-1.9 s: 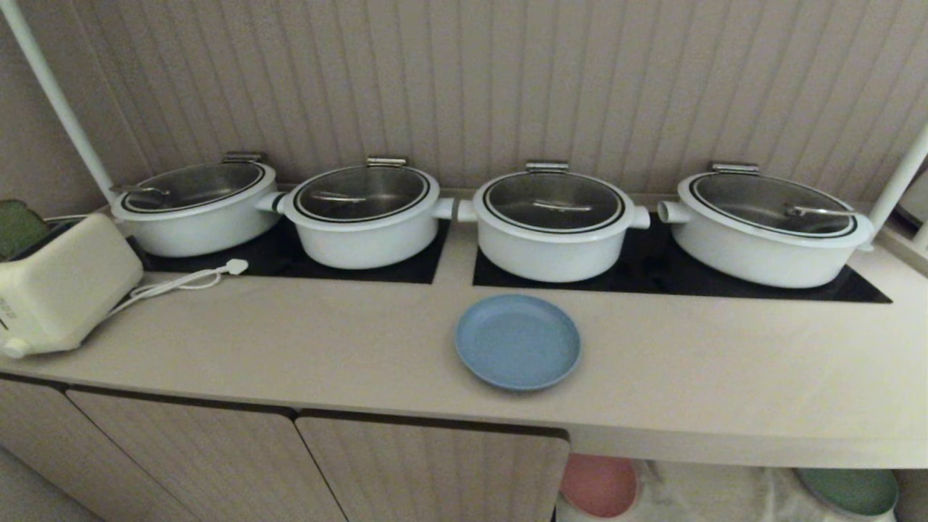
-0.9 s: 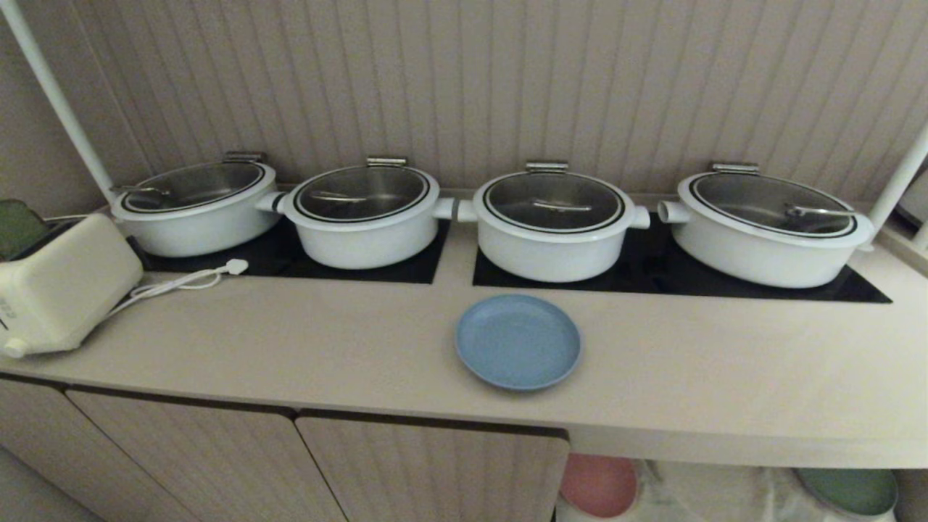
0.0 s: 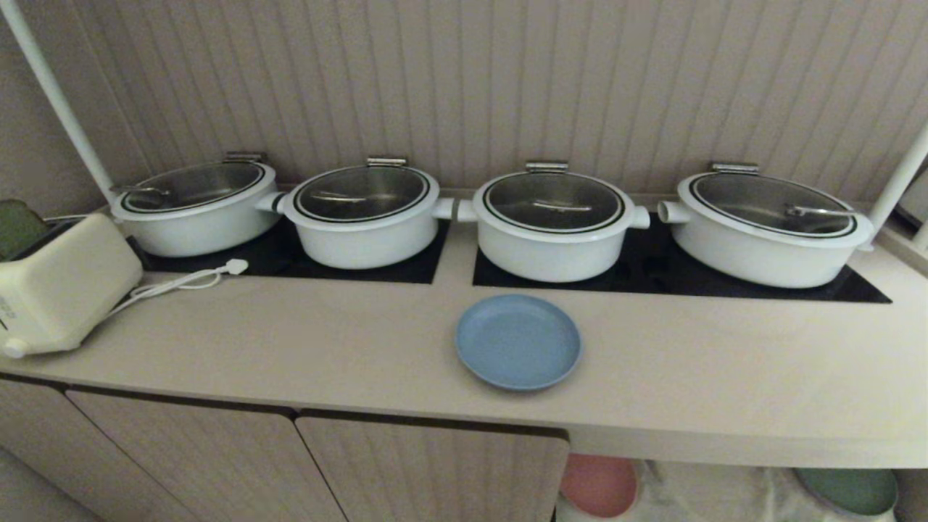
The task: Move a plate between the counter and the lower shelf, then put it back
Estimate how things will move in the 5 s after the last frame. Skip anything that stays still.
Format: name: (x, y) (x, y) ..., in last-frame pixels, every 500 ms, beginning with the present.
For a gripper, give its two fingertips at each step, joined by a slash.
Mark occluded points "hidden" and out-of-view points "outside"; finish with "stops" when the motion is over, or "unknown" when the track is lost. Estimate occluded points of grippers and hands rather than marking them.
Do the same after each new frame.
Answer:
robot's right gripper: outside outside outside (889, 331)/(891, 329) (758, 328)/(759, 326) (667, 340)/(668, 339) (594, 342)/(597, 342) (577, 340)/(579, 339) (583, 332)/(585, 332) (566, 332)/(601, 331) (557, 334)/(611, 332)

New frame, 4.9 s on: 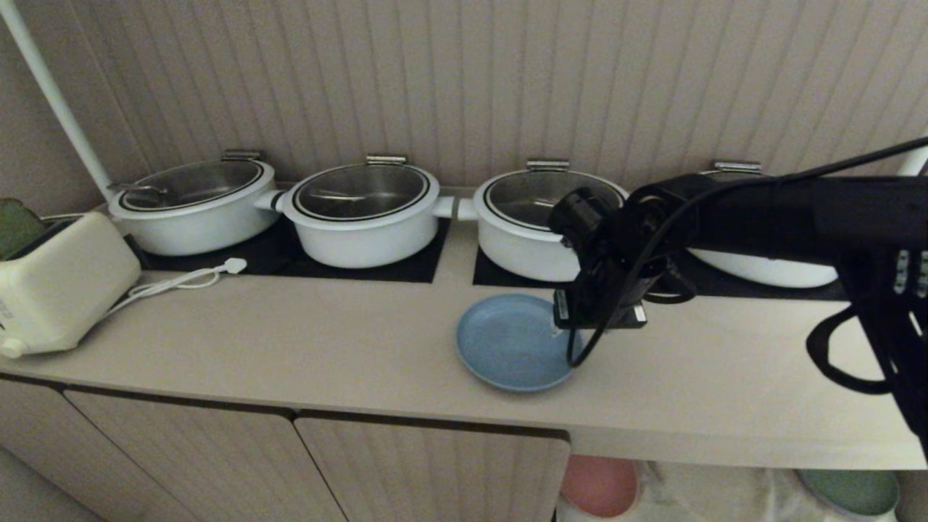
blue plate: (518, 342) (518, 342) (518, 342) (518, 342) (518, 342) (516, 341) (512, 338) (517, 341) (521, 343) (528, 347) (548, 354)
robot's right gripper: (558, 333)/(609, 331) (550, 332)/(609, 331) (543, 339)/(604, 338) (538, 341)/(599, 341) (538, 343)/(598, 343) (549, 344)/(587, 343) (565, 343)/(571, 343) (567, 342)/(573, 342) (572, 335)/(576, 335) (588, 330)/(592, 330) (610, 333)/(615, 333)

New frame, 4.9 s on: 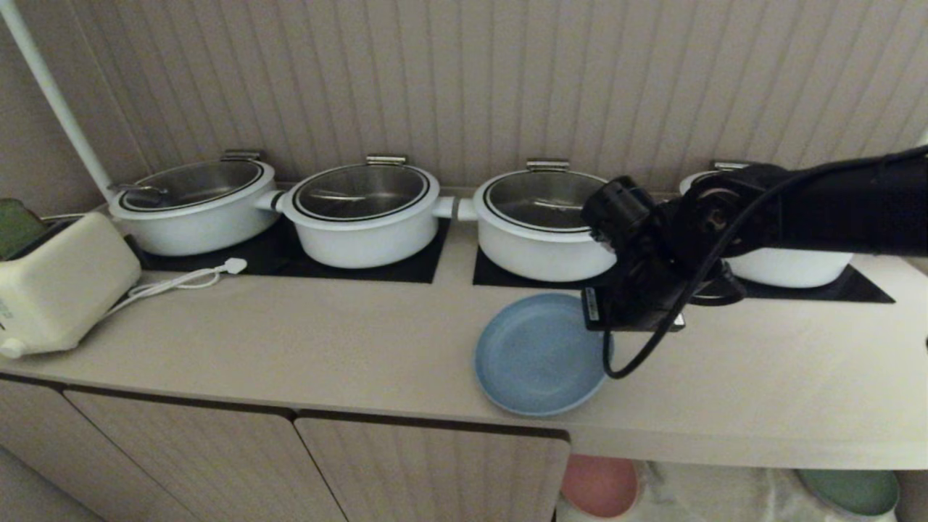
blue plate: (544, 354) (576, 359) (614, 369) (675, 401) (748, 446) (758, 484) (764, 515) (760, 521) stops
robot's right gripper: (607, 333)/(611, 332) (642, 341)/(647, 342) (688, 357)/(694, 357) (759, 388)/(765, 389) (861, 461)/(867, 463) outside outside outside outside stops

